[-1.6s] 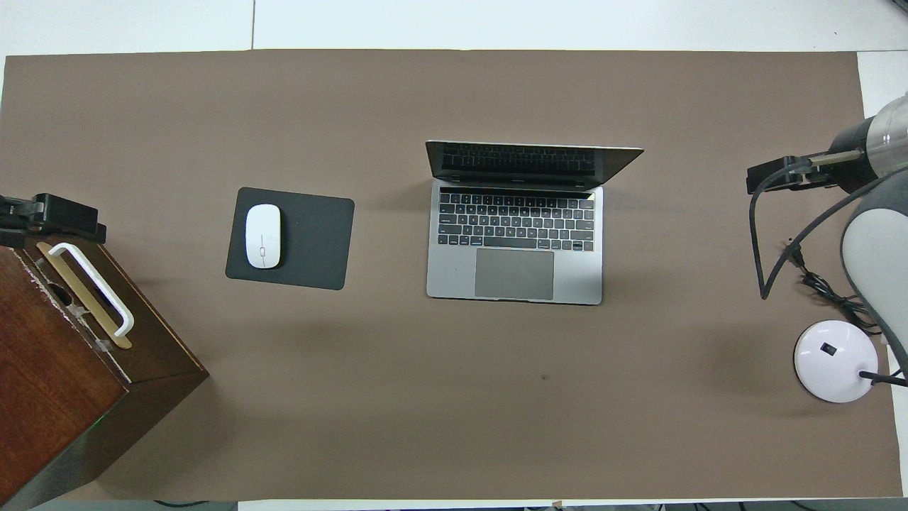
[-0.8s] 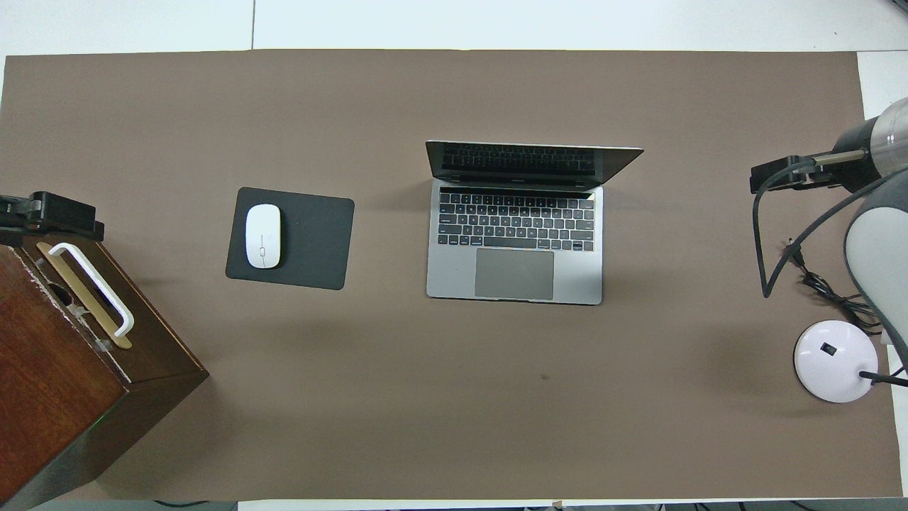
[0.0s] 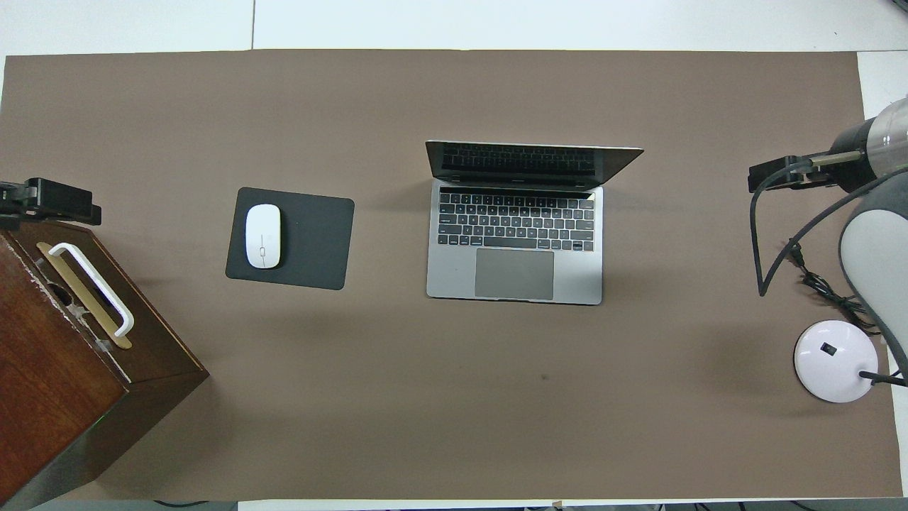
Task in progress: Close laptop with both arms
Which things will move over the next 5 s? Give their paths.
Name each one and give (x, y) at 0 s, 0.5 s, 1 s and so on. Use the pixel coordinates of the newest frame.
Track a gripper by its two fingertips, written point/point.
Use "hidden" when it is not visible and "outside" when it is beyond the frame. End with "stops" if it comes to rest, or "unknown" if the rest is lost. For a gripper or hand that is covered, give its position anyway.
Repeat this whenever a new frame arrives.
robot's left gripper: (90, 215)/(12, 221) (80, 220)/(40, 223) (77, 219)/(77, 219) (156, 195)/(155, 195) (255, 213)/(255, 213) (330, 238)/(330, 238) (384, 268)/(384, 268) (416, 276)/(415, 275) (434, 282)/(434, 282) (436, 275)/(435, 275) (437, 274)/(437, 274)
robot's right gripper: (826, 180)/(754, 185) (827, 180)/(755, 185) (820, 171)/(765, 174) (774, 143)/(773, 143) (709, 97)/(708, 97) (609, 99)/(609, 99) (577, 116)/(576, 116) (548, 122)/(547, 122) (536, 126)/(535, 126) (545, 134)/(544, 134) (557, 158)/(556, 158)

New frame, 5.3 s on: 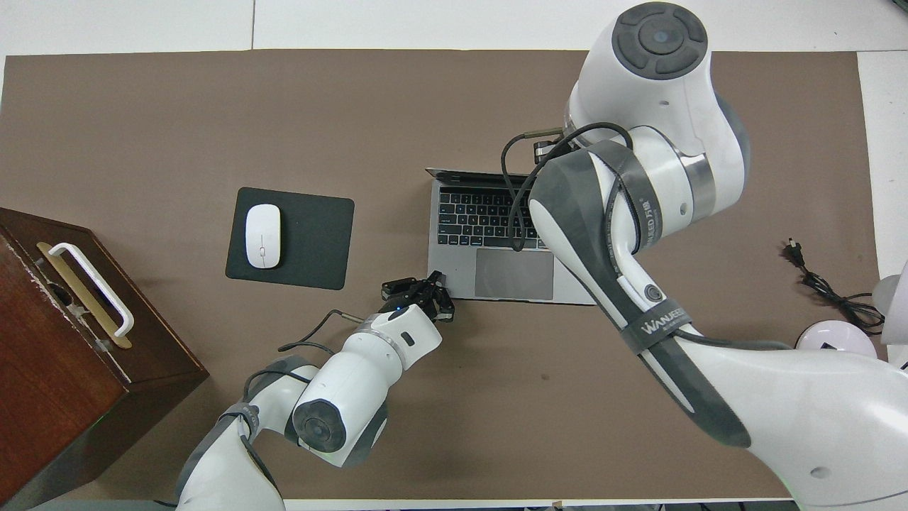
robot's right gripper: (574, 170)/(573, 170) (602, 203)/(601, 203) (605, 204)/(604, 204) (596, 206)/(595, 206) (588, 209)/(588, 209) (582, 212)/(581, 212) (578, 214)/(577, 214) (577, 214)/(577, 214) (579, 211)/(578, 211) (599, 196)/(599, 196) (687, 164)/(686, 164)

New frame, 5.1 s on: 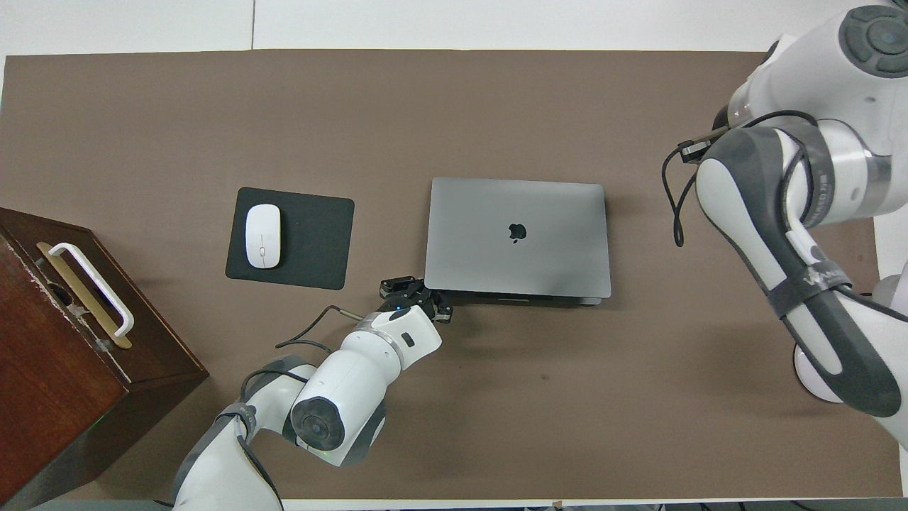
robot's left gripper: (436, 272)/(436, 272) (425, 276)/(425, 276) (397, 290)/(397, 290) (361, 292)/(361, 292) (290, 271)/(289, 271) (229, 242)/(177, 239) (126, 210)/(53, 217) (92, 219)/(14, 228) (95, 238)/(18, 247) stops
robot's right gripper: (701, 159)/(700, 159) (822, 143)/(769, 153) (876, 201)/(796, 205) (874, 233)/(794, 236) (868, 235)/(788, 238) stops

